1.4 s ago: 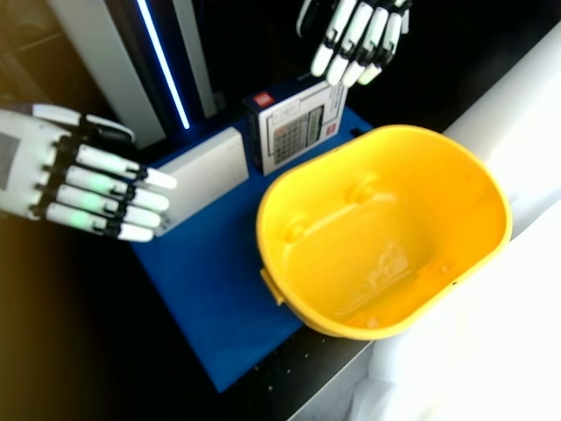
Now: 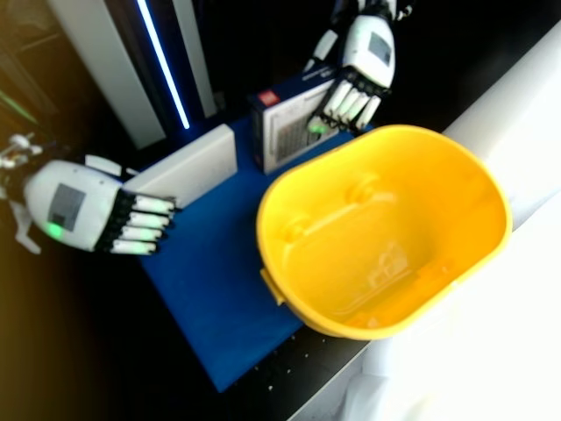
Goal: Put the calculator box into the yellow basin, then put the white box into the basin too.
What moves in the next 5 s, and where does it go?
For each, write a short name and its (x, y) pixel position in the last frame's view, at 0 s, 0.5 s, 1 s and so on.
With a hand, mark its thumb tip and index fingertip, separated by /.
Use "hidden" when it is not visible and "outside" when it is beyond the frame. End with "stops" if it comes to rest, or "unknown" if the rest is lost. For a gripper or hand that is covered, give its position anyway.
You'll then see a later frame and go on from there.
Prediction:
calculator box: (296, 118) (294, 89) (309, 47) (335, 31) (377, 89) (386, 184) (371, 213) (357, 241) stops
plain white box: (178, 175) (182, 157) (185, 140) (191, 121) (193, 122) (195, 124) (194, 121) (193, 119) (173, 94) (147, 76) (219, 86)
left robot hand: (147, 177)/(181, 204) (145, 161)/(187, 188) (144, 152)/(188, 178) (147, 139)/(192, 162) (149, 139)/(195, 162) (151, 140)/(195, 163) (149, 138)/(195, 161) (146, 136)/(194, 159) (127, 103)/(167, 140) (88, 75)/(130, 116) (152, 84)/(202, 122)
right robot hand: (305, 72)/(314, 130) (313, 44)/(320, 89) (329, 4)/(339, 31) (373, 0)/(386, 4) (403, 35)/(427, 68) (400, 107)/(423, 181) (394, 108)/(471, 157) (388, 109)/(519, 133) outside outside outside

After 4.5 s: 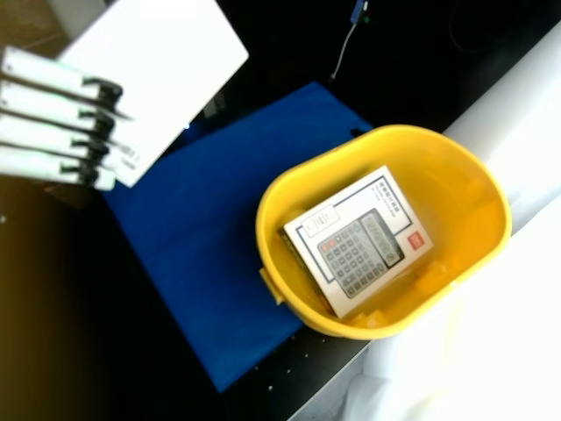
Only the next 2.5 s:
plain white box: (147, 76) (219, 86) (290, 96) (332, 127) (355, 173) (377, 219)
left robot hand: (88, 75)/(130, 116) (152, 84)/(202, 122) (215, 93)/(274, 129) (269, 99)/(354, 126) (316, 104)/(440, 118) (363, 109)/(526, 109)

